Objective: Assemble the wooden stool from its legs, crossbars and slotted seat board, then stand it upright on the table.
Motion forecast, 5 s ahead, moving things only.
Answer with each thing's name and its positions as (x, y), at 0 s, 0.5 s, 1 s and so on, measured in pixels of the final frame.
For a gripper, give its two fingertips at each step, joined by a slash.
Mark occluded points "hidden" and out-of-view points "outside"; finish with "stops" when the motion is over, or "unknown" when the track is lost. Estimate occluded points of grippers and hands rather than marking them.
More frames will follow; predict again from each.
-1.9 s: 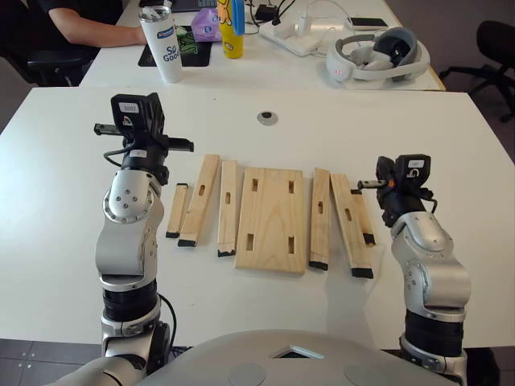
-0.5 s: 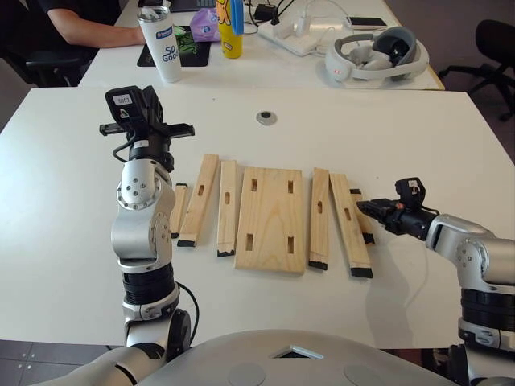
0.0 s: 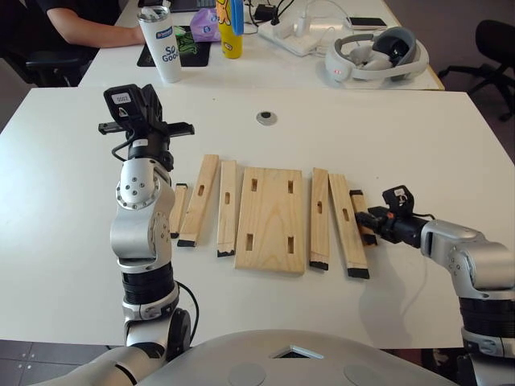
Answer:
short wooden crossbar: (364, 218) (360, 215) (338, 156) (318, 121) (301, 122) (285, 124) (286, 123) (239, 113) (213, 142) (204, 169) (205, 174)
left gripper: (142, 87)/(150, 85) (144, 86)/(151, 84) (182, 69)/(191, 68) (217, 65)/(226, 64) (248, 78)/(257, 79) (278, 92)/(288, 93) (280, 93)/(288, 96) (230, 88)/(237, 89) (201, 124)/(208, 124) (190, 154)/(197, 153) (191, 159)/(197, 158)
right gripper: (355, 217)/(366, 209) (352, 216)/(365, 209) (329, 155)/(344, 149) (309, 120)/(325, 113) (292, 123)/(308, 115) (275, 126)/(291, 117) (276, 126)/(293, 118) (287, 148)/(302, 139) (294, 155)/(309, 147) (295, 154)/(310, 147) (290, 152)/(304, 145)

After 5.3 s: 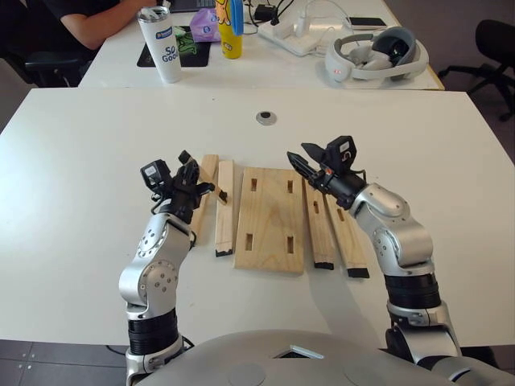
short wooden crossbar: (204, 177) (220, 181) (215, 161) (220, 152) (235, 153) (233, 149) (221, 168) (213, 184) (212, 188) (214, 189) (211, 202)
slotted wooden leg: (224, 208) (229, 220) (229, 220) (229, 220) (229, 220) (229, 220) (229, 220) (228, 221) (229, 221) (228, 222) (222, 231)
left gripper: (189, 161)/(196, 160) (212, 162)/(220, 160) (206, 141)/(214, 139) (212, 130)/(220, 129) (227, 134)/(234, 133) (223, 130)/(231, 130) (210, 149)/(217, 149) (201, 166)/(207, 166) (199, 170)/(206, 169) (203, 171)/(210, 170) (201, 187)/(209, 186)
right gripper: (287, 152)/(301, 144) (278, 153)/(292, 144) (255, 184)/(267, 173) (232, 200)/(239, 190) (234, 190)/(236, 186) (246, 185)/(249, 182) (282, 189)/(285, 186) (296, 156)/(299, 153) (291, 143)/(293, 139) (283, 145)/(285, 142) (279, 145)/(282, 142)

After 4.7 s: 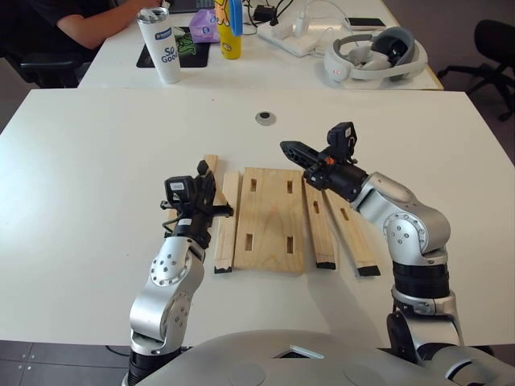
short wooden crossbar: (215, 190) (209, 209) (206, 215) (206, 213) (205, 210) (206, 209) (207, 209) (207, 208) (206, 206) stops
slotted wooden leg: (227, 222) (218, 237) (213, 241) (211, 238) (208, 235) (208, 234) (208, 234) (208, 234) (208, 230) stops
left gripper: (204, 173)/(212, 171) (199, 196)/(207, 195) (196, 203)/(207, 204) (194, 200)/(210, 203) (193, 197)/(213, 201) (199, 173)/(216, 177) (207, 145)/(219, 146) (216, 116)/(222, 115) (214, 131)/(219, 130) (196, 84)/(203, 83) (194, 84)/(201, 82)
right gripper: (280, 145)/(283, 142) (279, 145)/(282, 142) (278, 148)/(280, 145) (277, 152)/(279, 148) (276, 155)/(279, 152) (279, 156)/(281, 153) (282, 156)/(285, 153) (285, 156)/(288, 153) (280, 156)/(283, 153) stops

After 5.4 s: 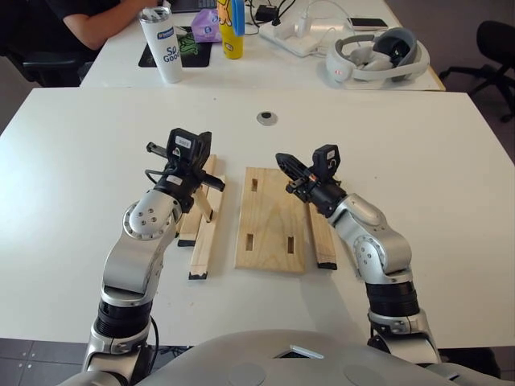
short wooden crossbar: (202, 202) (206, 201) (209, 201) (209, 201) (212, 199) (219, 188) (216, 183) (218, 180) (208, 146) (220, 37) (258, 30)
slotted wooden leg: (208, 228) (208, 228) (209, 228) (209, 228) (212, 227) (219, 218) (218, 213) (219, 211) (214, 176) (244, 68) (297, 70)
left gripper: (205, 133)/(211, 132) (187, 173)/(200, 181) (175, 210)/(193, 226) (184, 244)/(200, 263) (195, 268)/(213, 286) (212, 258)/(228, 262) (204, 240)/(222, 243) (203, 231)/(221, 233) (197, 199)/(216, 200) (216, 108)/(236, 116) (251, 111)/(267, 124)
right gripper: (276, 156)/(278, 153) (292, 164)/(295, 161) (305, 170)/(309, 168) (301, 169)/(305, 166) (290, 169)/(294, 167) (280, 172)/(283, 169) (274, 171)/(277, 168) (273, 167)/(276, 164) (281, 156)/(285, 154) (313, 103)/(319, 101) (325, 72)/(329, 82)

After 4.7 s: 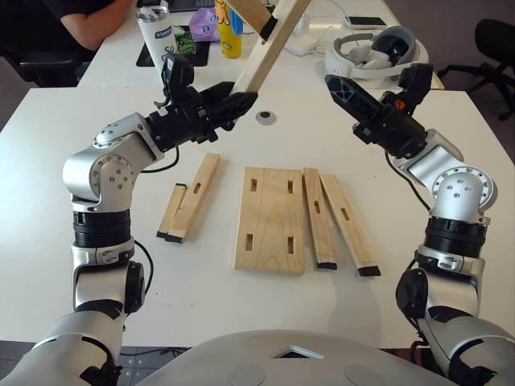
short wooden crossbar: (245, 8) (267, 44) (270, 35) (273, 43) (278, 46) (286, 46) (333, 54) (320, 60) (310, 60) (303, 60) (303, 83)
slotted wooden leg: (274, 40) (312, 90) (323, 76) (326, 91) (329, 95) (334, 94) (364, 98) (352, 102) (343, 103) (337, 103) (344, 119)
slotted wooden seat board: (271, 220) (271, 220) (271, 220) (271, 220) (271, 220) (271, 220) (271, 220) (271, 220) (269, 211) (264, 202) (256, 199)
left gripper: (239, 84)/(258, 95) (258, 129)/(274, 143) (260, 125)/(273, 138) (261, 134)/(274, 148) (262, 136)/(273, 151) (261, 133)/(271, 149) (227, 170)/(242, 185) (290, 245)/(291, 271) (293, 239)/(293, 259) (293, 233)/(292, 249) (260, 192)/(262, 209)
right gripper: (325, 77)/(330, 75) (325, 69)/(328, 86) (353, 56)/(335, 67) (361, 50)/(338, 62) (352, 61)/(337, 68) (356, 64)/(345, 68) (386, 73)/(382, 84) (372, 78)/(369, 88) (363, 78)/(360, 85) (357, 77)/(353, 82) (358, 97)/(356, 95)

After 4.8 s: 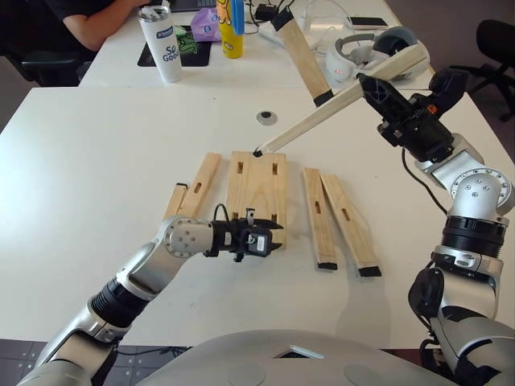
short wooden crossbar: (303, 58) (303, 121) (275, 161) (260, 180) (254, 189) (252, 188) (253, 177) (254, 165) (253, 159) stops
slotted wooden leg: (342, 100) (346, 149) (320, 174) (312, 180) (306, 186) (303, 186) (302, 175) (301, 164) (298, 159) stops
slotted wooden seat board: (256, 199) (256, 199) (256, 199) (256, 200) (254, 198) (253, 193) (255, 183) (258, 174) (258, 170) stops
left gripper: (284, 228)/(282, 244) (224, 139)/(232, 156) (195, 129)/(204, 139) (197, 129)/(207, 139) (180, 119)/(191, 128) (179, 122)/(190, 130) (208, 150)/(219, 157) (237, 177)/(248, 184) (246, 186)/(257, 192) stops
right gripper: (359, 75)/(356, 78) (356, 129)/(356, 121) (322, 161)/(322, 148) (306, 180)/(306, 159) (299, 192)/(298, 169) (294, 196)/(295, 172) (292, 191)/(295, 168) (290, 186)/(295, 165) (323, 155)/(330, 133) (358, 126)/(365, 102) outside

